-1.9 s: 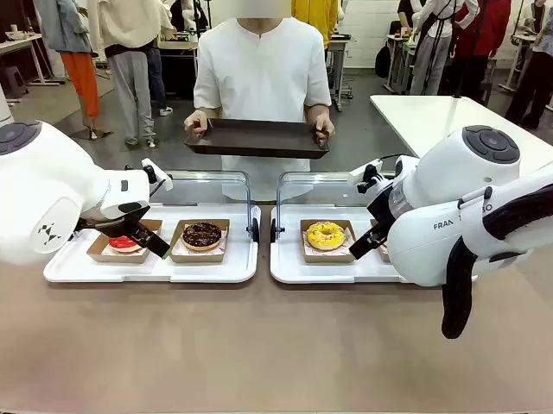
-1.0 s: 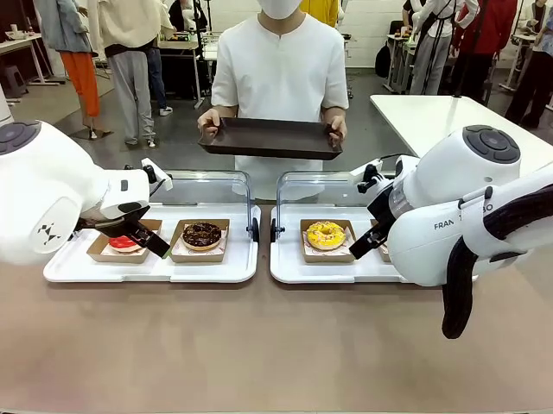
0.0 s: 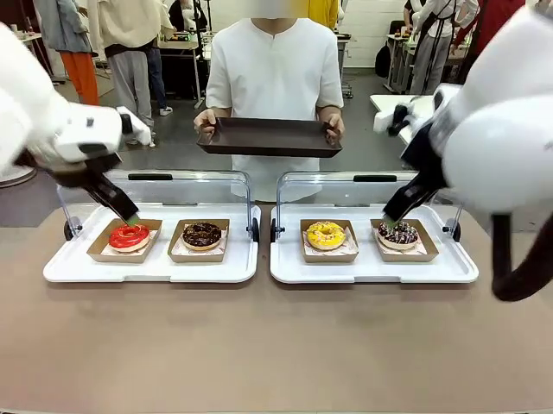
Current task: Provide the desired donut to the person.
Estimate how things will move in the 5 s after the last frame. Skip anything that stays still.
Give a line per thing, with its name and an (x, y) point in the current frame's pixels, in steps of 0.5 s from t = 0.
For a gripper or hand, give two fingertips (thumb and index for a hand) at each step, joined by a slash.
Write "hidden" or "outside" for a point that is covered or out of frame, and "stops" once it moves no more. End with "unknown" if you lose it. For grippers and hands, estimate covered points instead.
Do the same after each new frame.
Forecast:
black serving tray: (269, 137) (269, 136) (267, 137) (266, 137) (267, 136) (266, 136) (266, 133) (267, 128) (273, 123) (276, 121) (276, 114)
hand on the left: (213, 122)/(206, 129) (213, 121)/(205, 129) (211, 122)/(203, 129) (209, 122)/(202, 129) (209, 122)/(203, 129) (208, 121)/(203, 129) (207, 119)/(203, 126) (207, 114)/(204, 122) (184, 81)/(176, 97) (122, 92)/(112, 106) (122, 123)/(116, 148)
hand on the right: (331, 125)/(333, 134) (331, 122)/(333, 133) (329, 123)/(332, 134) (329, 123)/(331, 134) (330, 123)/(332, 133) (329, 122)/(332, 132) (329, 122)/(334, 131) (326, 117)/(333, 129) (330, 113)/(337, 126) (332, 109)/(339, 122) (333, 102)/(340, 116)
robot's left gripper: (135, 224)/(106, 202) (99, 178)/(68, 150) (104, 191)/(74, 164) (64, 156)/(70, 149) (19, 125)/(51, 121) (11, 133)/(38, 124) outside/(16, 134) outside/(13, 138) stops
robot's right gripper: (420, 201)/(387, 223) (456, 151)/(418, 177) (454, 166)/(419, 188) (500, 141)/(517, 147) (540, 132)/outside (549, 137)/outside stops

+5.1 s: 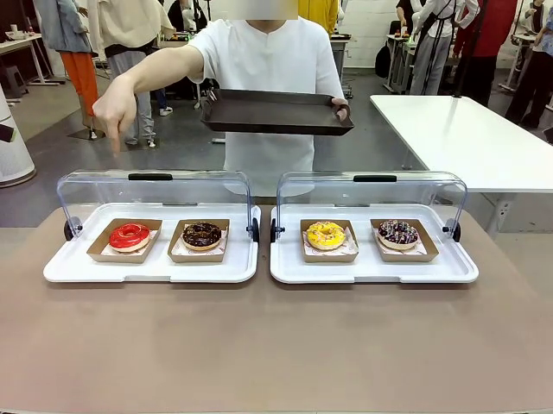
hand on the left: (122, 129)/(117, 156) (114, 132)/(109, 160) (114, 132)/(111, 160) (116, 131)/(113, 159) (123, 131)/(118, 158) (126, 132)/(123, 158) (128, 137)/(124, 163) stops
robot's left gripper: outside/(13, 137) outside/(13, 137) outside/(14, 138) (27, 225)/(50, 201) (49, 279)/(75, 250) (69, 273)/(88, 245) (69, 274)/(89, 246) (70, 274)/(90, 246) (78, 277)/(98, 249) (84, 275)/(103, 248) (92, 268)/(98, 261)

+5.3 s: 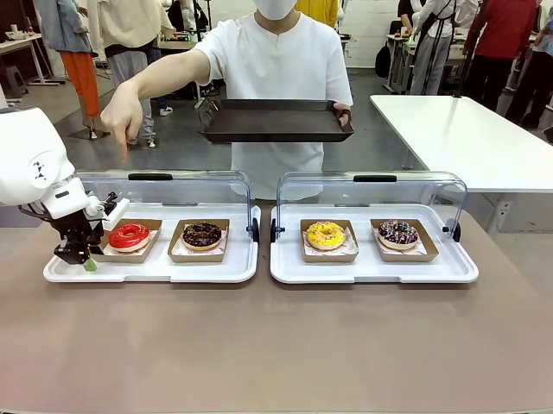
red glazed donut in cardboard box: (126, 240) (125, 243) (119, 243) (96, 224) (79, 195) (79, 193) (78, 191) (78, 191) (78, 191) (78, 191) (94, 168)
black serving tray: (276, 121) (274, 125) (271, 127) (268, 127) (266, 128) (263, 132) (260, 135) (259, 148) (259, 156) (257, 157) (255, 158)
hand on the left: (130, 138)/(125, 164) (173, 124)/(168, 142) (207, 113)/(201, 125) (209, 114)/(200, 124) (207, 116)/(198, 126) (200, 119)/(190, 130) (193, 121)/(183, 134) (188, 133)/(178, 146) (185, 140)/(175, 153) stops
hand on the right: (335, 106)/(343, 121) (334, 110)/(342, 125) (332, 114)/(340, 127) (330, 113)/(337, 127) (330, 114)/(336, 129) (331, 116)/(338, 132) (332, 118)/(339, 134) (336, 129)/(343, 146) (338, 135)/(345, 153) (340, 136)/(344, 154) (340, 137)/(342, 156)
robot's left gripper: (92, 269)/(98, 261) (95, 266)/(95, 265) (87, 260)/(87, 260) (46, 239)/(46, 239) (30, 208)/(30, 207) (28, 205)/(29, 205) (28, 205)/(29, 205) (28, 205)/(29, 205) (28, 205)/(29, 205) (28, 205)/(29, 205) (31, 192)/(31, 191)

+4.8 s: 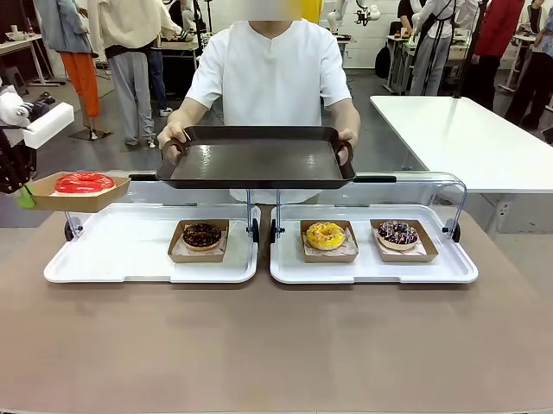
red glazed donut in cardboard box: (78, 191) (119, 135) (183, 116) (199, 130) (199, 138) (200, 143) (202, 148) (202, 147) (201, 147) (198, 147) (196, 145)
black serving tray: (256, 158) (254, 158) (251, 157) (251, 157) (251, 154) (251, 154) (251, 153) (251, 152) (251, 151) stops
hand on the left: (183, 141)/(173, 154) (182, 141)/(170, 154) (180, 140)/(168, 153) (180, 139)/(168, 152) (179, 136)/(168, 150) (180, 135)/(169, 149) (181, 135)/(170, 148) (180, 133)/(170, 147) (178, 132)/(168, 146) (174, 132)/(163, 144) (173, 130)/(160, 142)
hand on the right: (340, 137)/(343, 156) (339, 138)/(341, 157) (338, 137)/(340, 155) (338, 137)/(339, 155) (338, 136)/(339, 154) (338, 135)/(339, 154) (339, 135)/(340, 153) (338, 134)/(339, 152) (337, 133)/(338, 151) (334, 133)/(335, 151) (332, 131)/(333, 148)
robot's left gripper: (28, 204)/(29, 204) (65, 148)/(65, 148) (148, 128)/(148, 127) (163, 136)/(164, 136) (167, 146)/(167, 146) (171, 150)/(171, 150) (166, 160)/(180, 144) (168, 158)/(182, 144) (161, 158)/(181, 139) (148, 155)/(170, 137) (52, 168)/(88, 143)

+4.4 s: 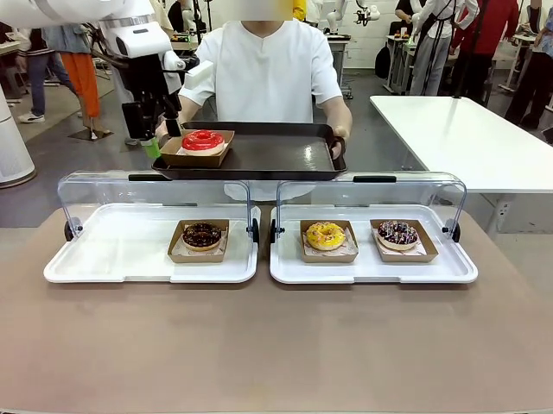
red glazed donut in cardboard box: (199, 148) (196, 146) (194, 144) (202, 137) (217, 126) (224, 128) (228, 131) (230, 131) (233, 133) (238, 135) (236, 137)
black serving tray: (249, 151) (247, 149) (246, 147) (252, 141) (262, 132) (266, 133) (269, 135) (271, 135) (276, 135) stops
hand on the left: (175, 132)/(164, 145) (173, 131)/(161, 143) (172, 129)/(157, 141) (180, 124)/(166, 135) (195, 115)/(184, 128) (203, 117)/(193, 129) (207, 118)/(197, 131) (209, 119)/(200, 131) (199, 116)/(198, 131) (177, 99)/(183, 109) (201, 142)/(196, 169)
hand on the right: (334, 134)/(335, 151) (332, 132)/(333, 149) (330, 129)/(332, 147) (329, 124)/(332, 141) (328, 117)/(334, 133) (328, 118)/(333, 134) (328, 121)/(333, 136) (328, 122)/(334, 136) (333, 122)/(339, 136) stops
robot's left gripper: (155, 157)/(176, 138) (75, 160)/(108, 136) (3, 198)/(44, 167) (3, 199)/(44, 167) (3, 198)/(44, 166) outside outside outside stops

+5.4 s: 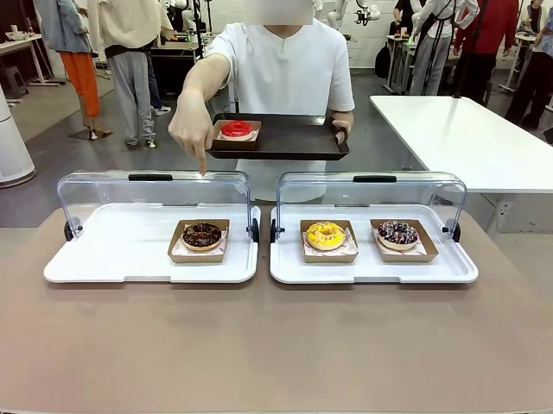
robot's left gripper: outside outside (11, 186)/(48, 156) (97, 243)/(127, 219) (128, 266)/(149, 241) (135, 268)/(155, 242) (135, 268)/(155, 242) (136, 269)/(157, 242) (152, 274)/(168, 247) (165, 271)/(178, 245) (166, 273)/(179, 246)

